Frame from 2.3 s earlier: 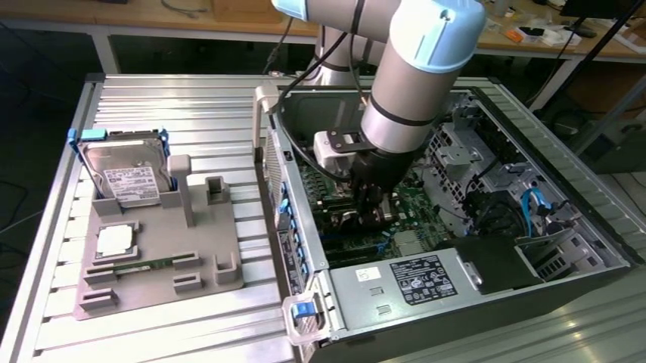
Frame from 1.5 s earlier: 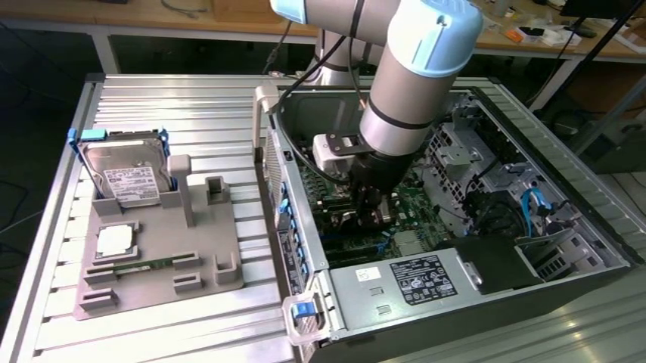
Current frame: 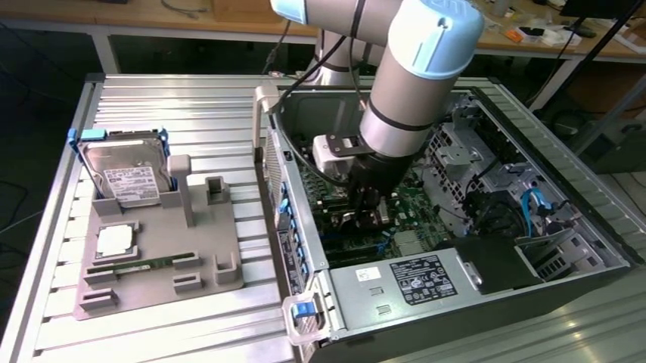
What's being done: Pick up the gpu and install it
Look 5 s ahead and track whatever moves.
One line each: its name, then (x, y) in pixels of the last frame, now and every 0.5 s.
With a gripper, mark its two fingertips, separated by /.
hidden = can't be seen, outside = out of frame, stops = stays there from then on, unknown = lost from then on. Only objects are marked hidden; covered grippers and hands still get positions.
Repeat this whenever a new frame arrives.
gripper: (351, 214)/(356, 227) (353, 211)/(358, 223) (354, 208)/(359, 221) (355, 206)/(360, 219) (356, 204)/(361, 217) (356, 203)/(361, 216) (357, 204)/(361, 214) (359, 209)/(359, 209) stops

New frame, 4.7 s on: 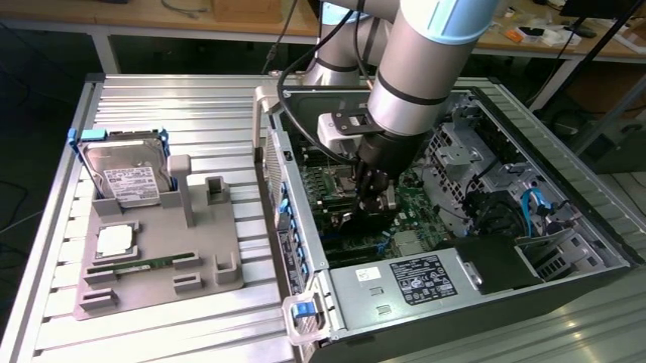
gripper: (359, 209)/(359, 209) (352, 210)/(352, 210) (344, 211)/(344, 211) (337, 212)/(337, 212) (330, 212)/(331, 213) (325, 213)/(325, 214) stops

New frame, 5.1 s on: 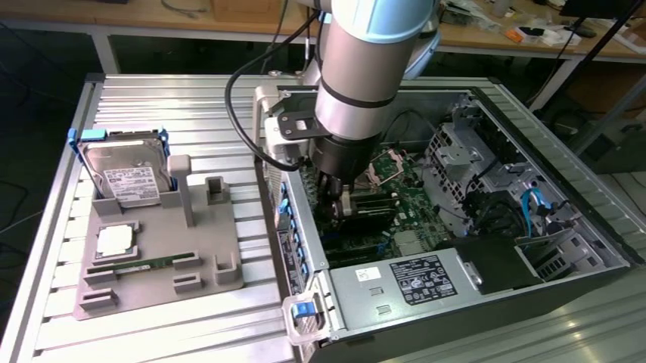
gripper: (323, 214)/(323, 214) (324, 213)/(324, 214) (324, 213)/(324, 213) (325, 212)/(325, 212) (325, 211)/(325, 211) (323, 210)/(323, 211) (322, 210)/(322, 210) (322, 209)/(322, 209) (321, 207)/(321, 207) (319, 204)/(319, 204) (314, 203)/(314, 203)

